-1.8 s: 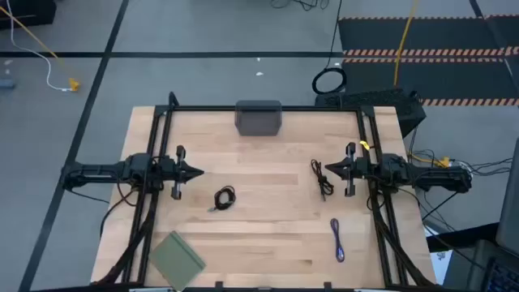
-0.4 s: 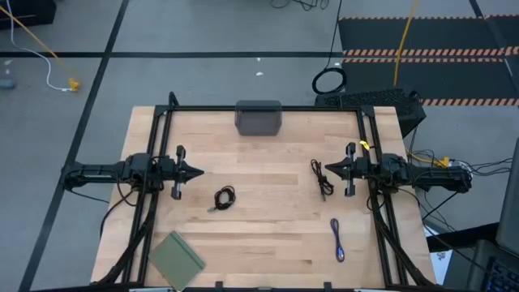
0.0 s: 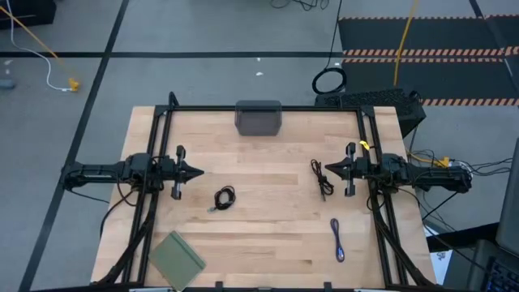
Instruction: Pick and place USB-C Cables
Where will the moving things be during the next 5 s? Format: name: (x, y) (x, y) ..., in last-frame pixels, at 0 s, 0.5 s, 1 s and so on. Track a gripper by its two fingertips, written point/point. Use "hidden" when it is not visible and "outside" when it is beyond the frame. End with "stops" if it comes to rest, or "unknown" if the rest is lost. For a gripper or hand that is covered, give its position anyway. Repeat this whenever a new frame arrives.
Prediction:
robot's right gripper: (324, 168)/(324, 168) (324, 168)/(324, 168) (324, 168)/(324, 168) (324, 168)/(324, 168) (330, 156)/(330, 156) (335, 141)/(335, 141) (328, 123)/(328, 123) (312, 114)/(312, 114) (306, 118)/(306, 118) stops

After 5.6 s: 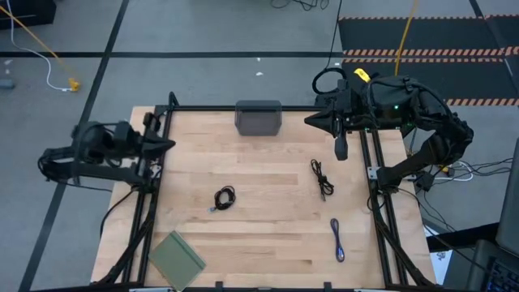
robot's left gripper: (178, 144)/(178, 144) (178, 126)/(178, 126) (201, 126)/(201, 126) (210, 129)/(210, 129) (210, 129)/(210, 129) (213, 132)/(213, 133) (219, 135)/(219, 135) (222, 136)/(222, 136) (225, 137)/(225, 138) (227, 138)/(227, 138) (227, 129)/(227, 129)
robot's right gripper: (305, 121)/(305, 121) (305, 121)/(305, 121) (305, 121)/(305, 121) (305, 121)/(305, 121) (308, 145)/(308, 145) (316, 157)/(316, 157) (323, 166)/(323, 166) (328, 172)/(328, 172) (322, 170)/(322, 170) (319, 173)/(324, 169) (313, 175)/(321, 170)

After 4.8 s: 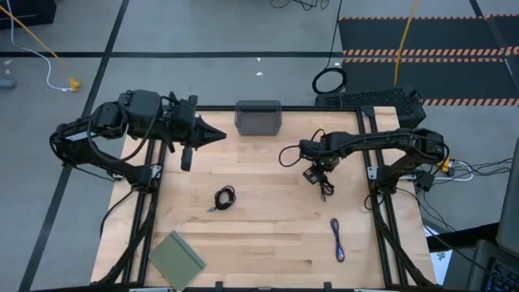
bundled black cable: (322, 179) (324, 180) (327, 179) (328, 178) (328, 178) (333, 185) (326, 169) (318, 154) (309, 136) (293, 116) (283, 111)
robot's left gripper: (227, 136)/(227, 136) (230, 125)/(230, 125) (253, 131)/(253, 131) (261, 130)/(261, 131) (260, 125)/(260, 126) (260, 124)/(260, 124) (259, 124)/(260, 124) (259, 124)/(260, 124) (260, 123)/(260, 124) (266, 114)/(267, 116) (267, 109)/(269, 118)
robot's right gripper: (317, 175)/(324, 169) (317, 177)/(323, 172) (317, 176)/(321, 173) (319, 174)/(320, 173) (320, 174)/(321, 174) (325, 180)/(325, 180) (326, 169)/(326, 169) (328, 158)/(329, 158) (302, 131)/(302, 131) (292, 107)/(292, 106) (280, 110)/(280, 109)

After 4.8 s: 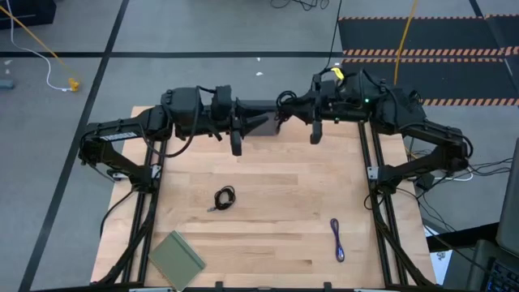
bundled black cable: (285, 109) (281, 114) (280, 116) (278, 116) (277, 116) (274, 116) (255, 104) (249, 101) (238, 104) (230, 89) (241, 67)
robot's left gripper: (267, 111)/(269, 118) (268, 98)/(273, 112) (282, 100)/(285, 114) (286, 102)/(288, 108) (287, 107)/(287, 108) (280, 102)/(280, 103) (258, 91)/(258, 92) (252, 89)/(253, 90) (242, 91)/(242, 92) (235, 76)/(235, 76) (244, 46)/(246, 48)
robot's right gripper: (283, 105)/(283, 104) (279, 110)/(279, 110) (277, 113)/(277, 112) (277, 113)/(277, 112) (277, 113)/(277, 112) (283, 119)/(283, 111) (304, 125)/(303, 115) (305, 134)/(305, 126) stops

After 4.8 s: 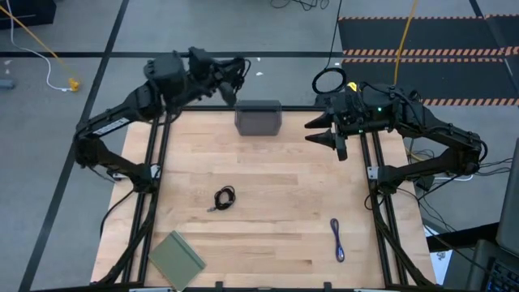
bundled black cable: (237, 75) (247, 55) (253, 76) (258, 97) (259, 113) (260, 116) stops
robot's left gripper: (241, 60)/(242, 62) (250, 40)/(252, 42) (261, 65)/(263, 67) (268, 93)/(269, 95) (264, 106)/(265, 107) (262, 109)/(263, 111) (263, 108)/(263, 110) (265, 110)/(267, 117) (271, 112)/(273, 120) (268, 111)/(269, 112) (264, 116)/(264, 117)
robot's right gripper: (306, 136)/(305, 126) (305, 120)/(308, 110) (307, 105)/(312, 96) (308, 103)/(313, 94) (308, 105)/(313, 96) stops

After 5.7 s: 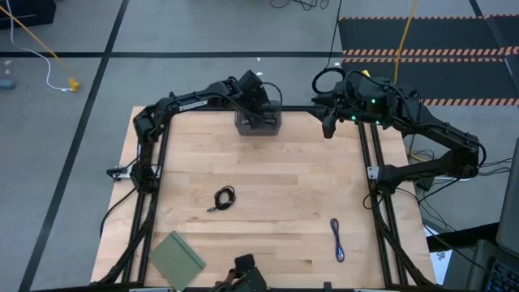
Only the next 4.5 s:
robot's left gripper: (260, 106)/(263, 116) (245, 111)/(249, 121) (224, 110)/(228, 122) (202, 116)/(203, 119) (180, 121)/(180, 121) (166, 125)/(166, 126) (178, 129)/(177, 130) (189, 145)/(190, 146) (206, 173)/(206, 174) (218, 185)/(218, 187)
robot's right gripper: (307, 108)/(312, 100) (309, 114)/(315, 106) (311, 117)/(315, 108) (319, 118)/(320, 114) (332, 115)/(332, 115) (331, 125)/(331, 125) (328, 154)/(328, 154) (325, 170)/(325, 170) stops

